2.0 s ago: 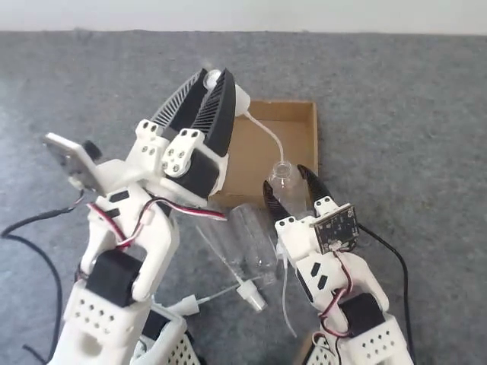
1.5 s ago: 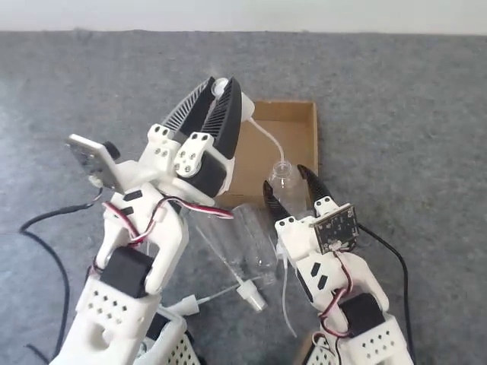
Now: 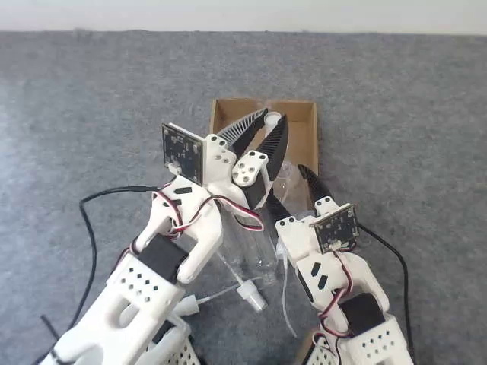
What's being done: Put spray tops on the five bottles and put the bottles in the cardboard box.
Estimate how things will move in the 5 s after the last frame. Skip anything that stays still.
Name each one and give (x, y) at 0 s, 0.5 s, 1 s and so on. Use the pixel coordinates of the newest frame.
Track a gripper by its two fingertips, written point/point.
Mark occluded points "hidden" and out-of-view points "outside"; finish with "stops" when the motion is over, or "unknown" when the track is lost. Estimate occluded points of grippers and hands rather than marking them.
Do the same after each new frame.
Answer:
white spray top: (274, 132) (279, 139) (284, 146) (289, 153) (294, 153) (298, 153) (302, 151) (317, 147) (339, 143) (341, 143) (347, 137)
clear plastic bottle: (288, 193) (291, 193) (294, 192) (298, 192) (300, 191) (303, 190) (307, 188) (320, 185) (334, 181) (335, 181) (337, 173)
left gripper: (267, 109)/(285, 116) (274, 118)/(292, 125) (280, 127)/(298, 135) (287, 136)/(304, 145) (287, 142)/(309, 154) (287, 148)/(313, 163) (288, 148)/(315, 164) (289, 148)/(316, 164) (262, 134)/(290, 147) (227, 134)/(255, 142) (244, 154)/(271, 165)
right gripper: (266, 181)/(298, 165) (268, 180)/(301, 165) (271, 179)/(304, 164) (274, 178)/(307, 163) (277, 176)/(311, 163) (280, 174)/(315, 162) (284, 172)/(318, 160) (296, 166)/(332, 155) (314, 158)/(350, 152) (315, 157)/(352, 152) (318, 150)/(357, 145)

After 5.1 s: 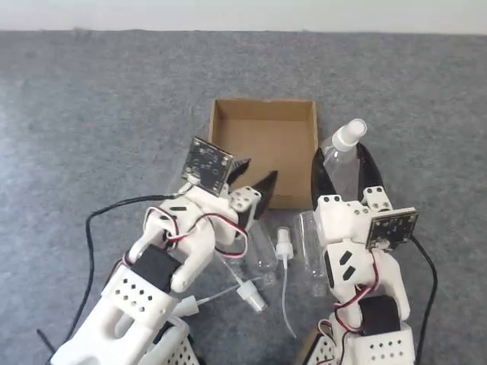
white spray top: (348, 135) (360, 132) (348, 133) (339, 147) (346, 153) (347, 156) (346, 157) (345, 157) (344, 157) (356, 154) (323, 123)
clear plastic bottle: (337, 171) (326, 160) (314, 161) (308, 158) (310, 156) (313, 155) (314, 155) (316, 156) (316, 156) (321, 144) (298, 132)
left gripper: (250, 159)/(277, 171) (269, 167)/(294, 181) (277, 174)/(302, 190) (267, 166)/(293, 179) (258, 161)/(284, 173) (212, 146)/(239, 150) (164, 142)/(183, 140) (131, 149)/(136, 148) (115, 153)/(120, 152) (118, 157)/(123, 156) (118, 157)/(123, 156)
right gripper: (319, 148)/(358, 143) (323, 141)/(362, 143) (310, 144)/(350, 144) (299, 148)/(340, 148) (307, 147)/(347, 151) (309, 148)/(350, 153) (309, 150)/(349, 154) (308, 151)/(349, 154) (308, 151)/(349, 154) (315, 142)/(358, 137) (285, 124)/(327, 119)

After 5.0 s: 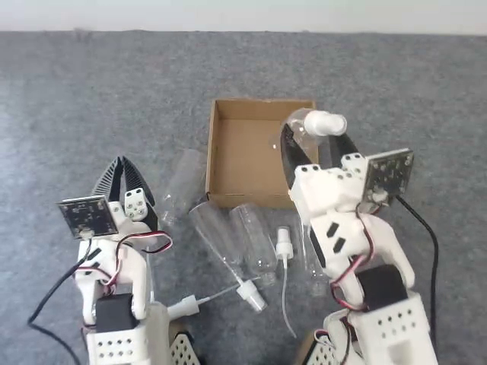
white spray top: (323, 123) (297, 98) (261, 81) (244, 72) (239, 77) (235, 83) (232, 87) (235, 85) (239, 83) stops
clear plastic bottle: (298, 132) (281, 116) (253, 108) (240, 103) (237, 107) (235, 113) (234, 116) (235, 116) stops
right gripper: (285, 124)/(327, 119) (265, 106)/(304, 102) (235, 95)/(272, 91) (222, 90)/(257, 85) (219, 95)/(253, 89) (217, 100)/(250, 94) (215, 103)/(249, 97) (217, 112)/(253, 102) (218, 125)/(259, 110) (219, 132)/(258, 118) (220, 139)/(258, 124)

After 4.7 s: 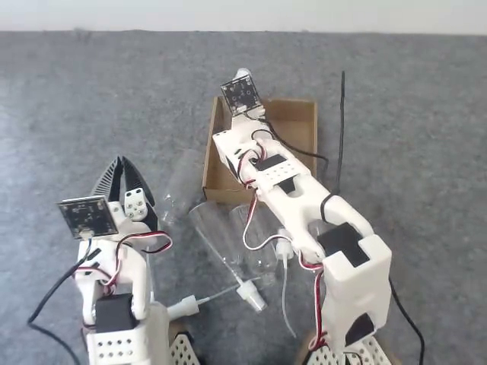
clear plastic bottle: (313, 250) (313, 250) (313, 250) (313, 250) (313, 250) (313, 250) (313, 250) (314, 250) (316, 251) (319, 251) (325, 247)
left gripper: (118, 157)/(123, 156) (118, 157)/(123, 156) (116, 158)/(121, 157) (113, 158)/(118, 158) (110, 159)/(115, 158) stops
right gripper: (220, 138)/(258, 123) (221, 139)/(259, 125) (226, 144)/(264, 129) (238, 162)/(278, 147) (255, 190)/(295, 174) (272, 217)/(313, 200) (285, 228)/(327, 214) (294, 234)/(335, 224) (298, 235)/(335, 226) (302, 235)/(337, 229) (311, 233)/(344, 231)

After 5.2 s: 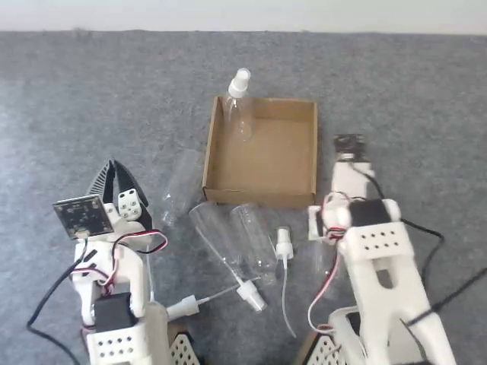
clear plastic bottle: (328, 246) (343, 234) (359, 226) (363, 228) (362, 231) (361, 233) (360, 235) (360, 235) (360, 235) hidden hidden
right gripper: (315, 232)/(346, 232) (341, 216)/(363, 235) (363, 207)/(376, 237) (363, 210)/(380, 241) (361, 215)/(386, 240) (358, 220)/(391, 239) (356, 228)/(396, 235) (354, 243)/(390, 226) (354, 254)/(371, 220) (354, 259)/(356, 219) (351, 261)/(353, 225)

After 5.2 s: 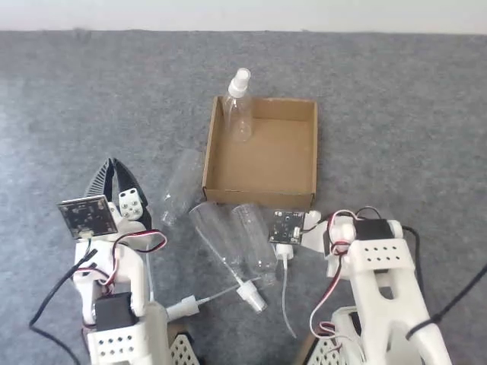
right gripper: (350, 261)/(352, 228) (352, 261)/(356, 230) (347, 258)/(362, 231) (339, 256)/(362, 232) (333, 256)/(354, 231) (332, 259)/(348, 230) (334, 256)/(344, 226) (337, 252)/(342, 223) (339, 251)/(342, 222) (339, 250)/(348, 223) (338, 249)/(357, 225)

